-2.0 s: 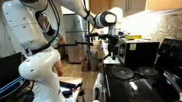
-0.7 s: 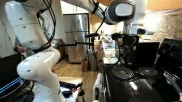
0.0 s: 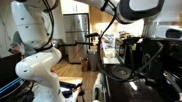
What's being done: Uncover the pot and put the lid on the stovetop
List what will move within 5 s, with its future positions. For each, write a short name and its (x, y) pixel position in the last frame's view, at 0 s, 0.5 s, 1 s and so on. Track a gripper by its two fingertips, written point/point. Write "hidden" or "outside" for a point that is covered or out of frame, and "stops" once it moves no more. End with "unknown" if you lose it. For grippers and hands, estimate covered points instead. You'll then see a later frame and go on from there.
black robot gripper: (150, 85)/(146, 77) (153, 86)/(149, 77) (169, 101)/(161, 91) outside outside outside outside outside outside outside outside

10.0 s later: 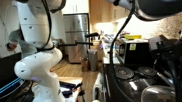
glass pot lid: (167, 100) (165, 96) (164, 84) (158, 80) (152, 78) (144, 76) (137, 71) (129, 68) (122, 67) (120, 68) (120, 69)
black robot gripper: outside (180, 96)/(170, 91) (174, 80)/(166, 76) (163, 75)/(155, 71) (156, 73)/(148, 70) (148, 71)/(141, 68) (141, 67)/(135, 64) (133, 65)/(127, 63) (125, 64)/(120, 62) (123, 65)/(118, 63) (123, 65)/(118, 63)

